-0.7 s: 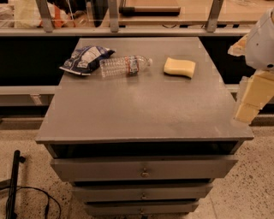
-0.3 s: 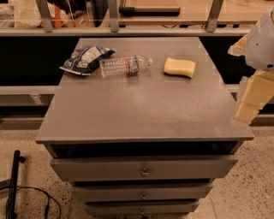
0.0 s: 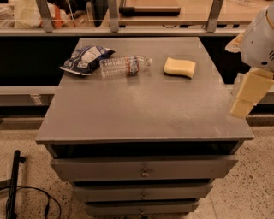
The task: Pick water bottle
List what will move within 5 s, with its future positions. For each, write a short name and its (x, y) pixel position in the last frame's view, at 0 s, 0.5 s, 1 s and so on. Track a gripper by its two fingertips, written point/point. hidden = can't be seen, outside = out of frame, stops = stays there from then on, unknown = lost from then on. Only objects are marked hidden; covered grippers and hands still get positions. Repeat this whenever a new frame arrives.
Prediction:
robot gripper: (234, 119)/(226, 48) (209, 103)/(205, 39) (190, 88)/(191, 33) (176, 78)/(182, 28) (167, 74)/(172, 27) (156, 72)/(162, 27) (144, 72)/(149, 30) (132, 73)/(135, 33) (126, 75)/(129, 37) (123, 79)/(125, 42) (122, 85)/(123, 50)

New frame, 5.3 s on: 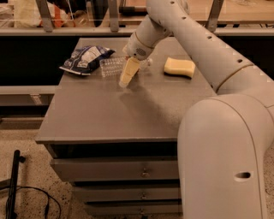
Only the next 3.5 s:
clear plastic water bottle: (125, 66) (124, 67) (124, 70) (124, 69) (124, 70) (126, 63) (128, 56) (129, 52)
robot gripper: (122, 86)/(123, 50) (120, 84)/(121, 56) (118, 83)/(119, 61) (118, 81)/(119, 63) (118, 82)/(119, 63) (119, 75)/(121, 57) (119, 69)/(122, 51) (120, 64)/(122, 47)

